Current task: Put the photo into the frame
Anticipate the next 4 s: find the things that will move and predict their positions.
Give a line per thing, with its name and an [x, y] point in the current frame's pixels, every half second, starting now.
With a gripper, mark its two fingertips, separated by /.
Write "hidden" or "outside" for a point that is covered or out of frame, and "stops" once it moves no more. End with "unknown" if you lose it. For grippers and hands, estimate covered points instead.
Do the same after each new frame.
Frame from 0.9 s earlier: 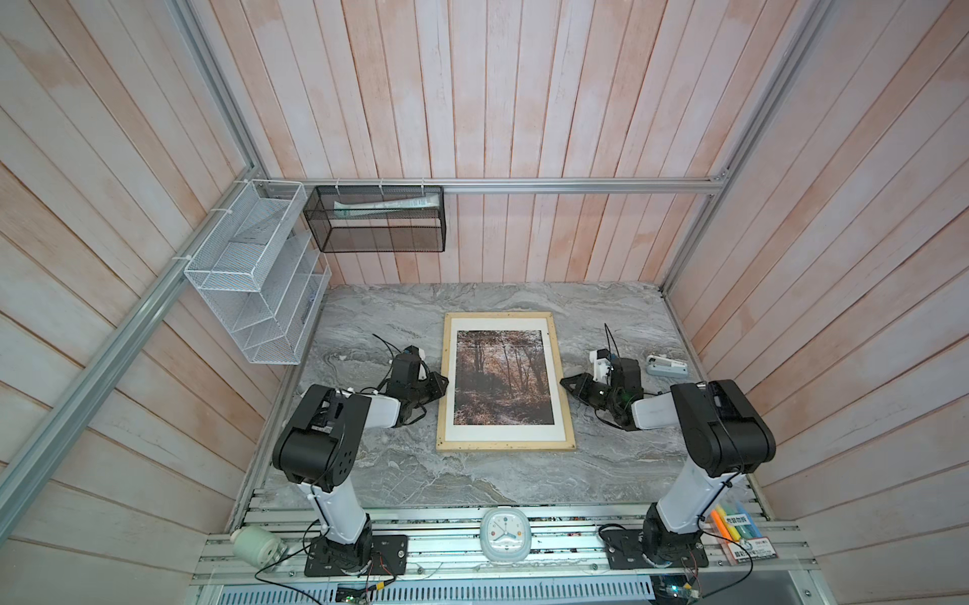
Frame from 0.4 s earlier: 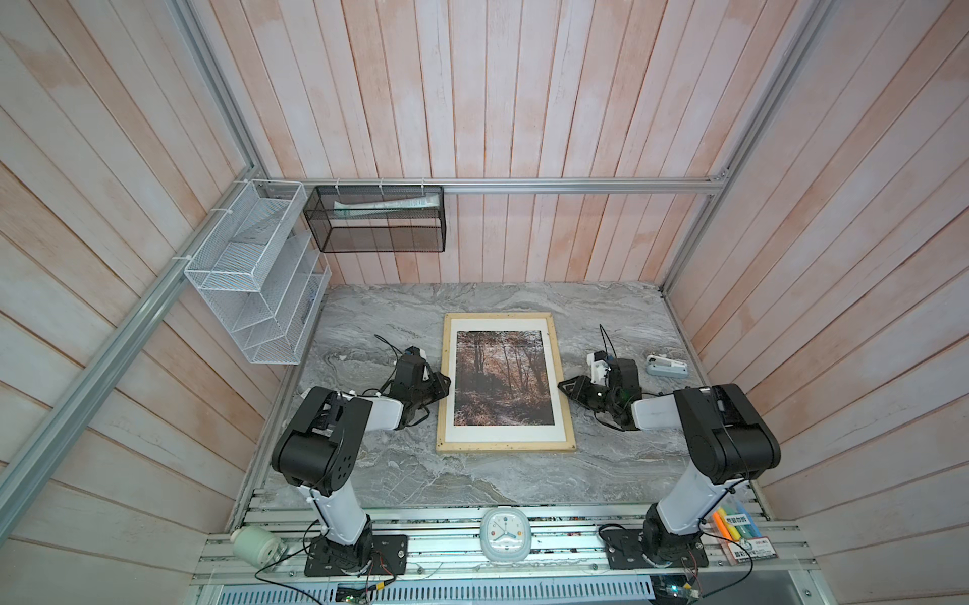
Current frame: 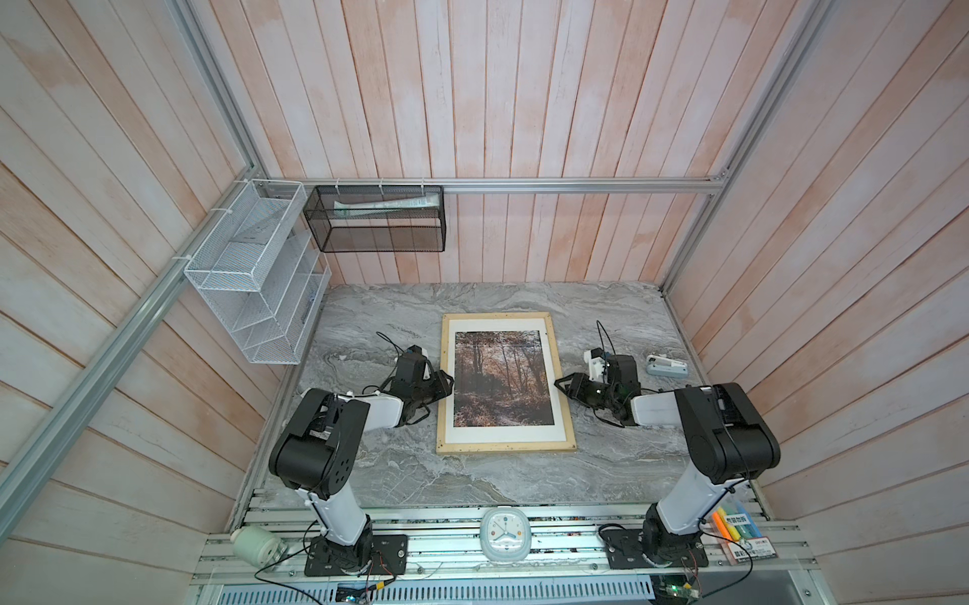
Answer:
robot's left gripper: [440, 387]/[453, 381] [433, 381]/[451, 374] [419, 368]/[442, 362] [405, 354]/[439, 347] [366, 341]/[406, 330] [350, 366]/[391, 360] stops
robot's right gripper: [555, 383]/[563, 388] [561, 381]/[572, 388] [582, 368]/[598, 376] [613, 351]/[641, 365] [620, 358]/[650, 373] [624, 355]/[654, 369] [626, 362]/[657, 374] [634, 377]/[670, 386] [619, 373]/[654, 378]

